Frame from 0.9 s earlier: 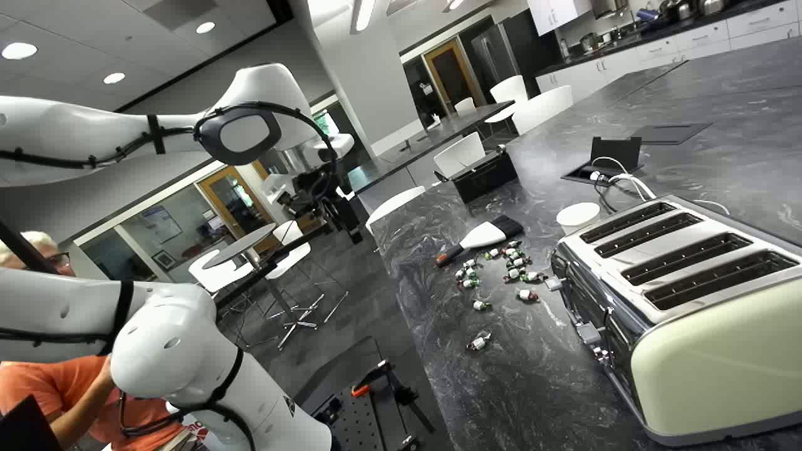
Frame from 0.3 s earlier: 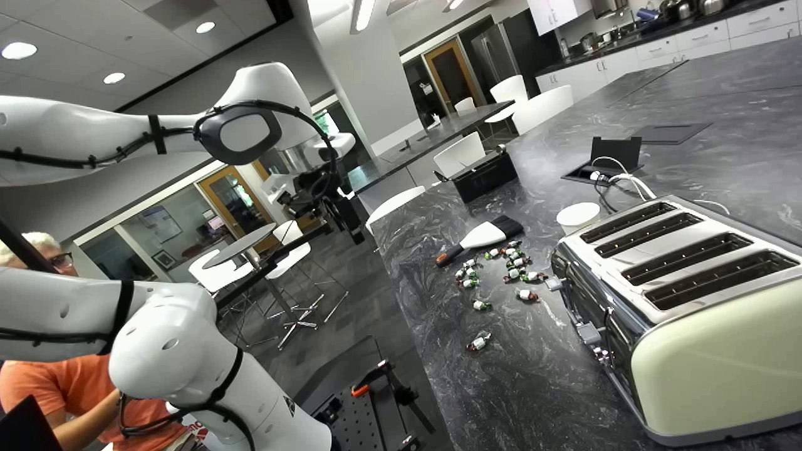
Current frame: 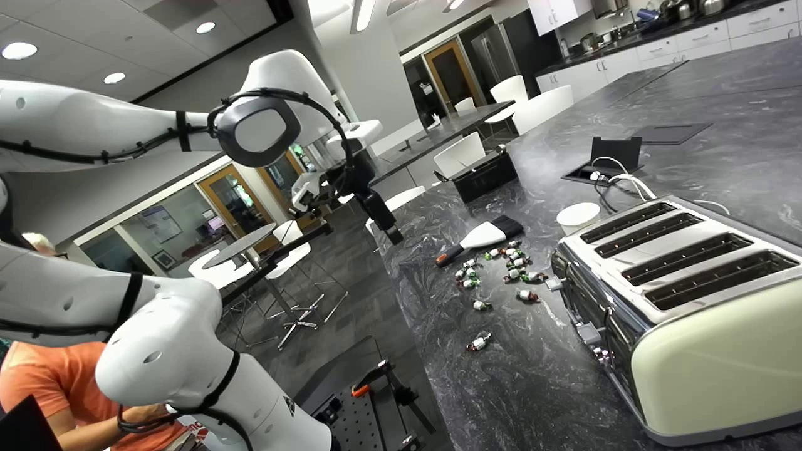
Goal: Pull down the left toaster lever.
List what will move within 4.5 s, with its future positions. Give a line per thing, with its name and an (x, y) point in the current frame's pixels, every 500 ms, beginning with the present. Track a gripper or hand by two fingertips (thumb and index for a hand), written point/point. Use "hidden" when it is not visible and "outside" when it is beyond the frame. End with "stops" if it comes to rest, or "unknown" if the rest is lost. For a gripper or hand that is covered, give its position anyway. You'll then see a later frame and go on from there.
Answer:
grey toaster lever: (553, 284) (553, 284) (553, 284) (553, 284) (553, 284) (555, 290) (558, 298) (564, 309) stops
human hand on the left: (167, 405)/(177, 408) (178, 422)/(190, 429) (184, 426)/(195, 433) (187, 427)/(198, 435) (187, 427)/(198, 436) (188, 429)/(198, 438) (190, 433)/(198, 442) outside outside (124, 398)/(135, 405)
gripper: (399, 240)/(385, 227) (468, 251)/(455, 240) (514, 266)/(513, 264) (534, 280)/(534, 280) (541, 283)/(541, 283) (552, 284)/(552, 283) (554, 290)/(554, 290) (556, 307)/(556, 306) stops

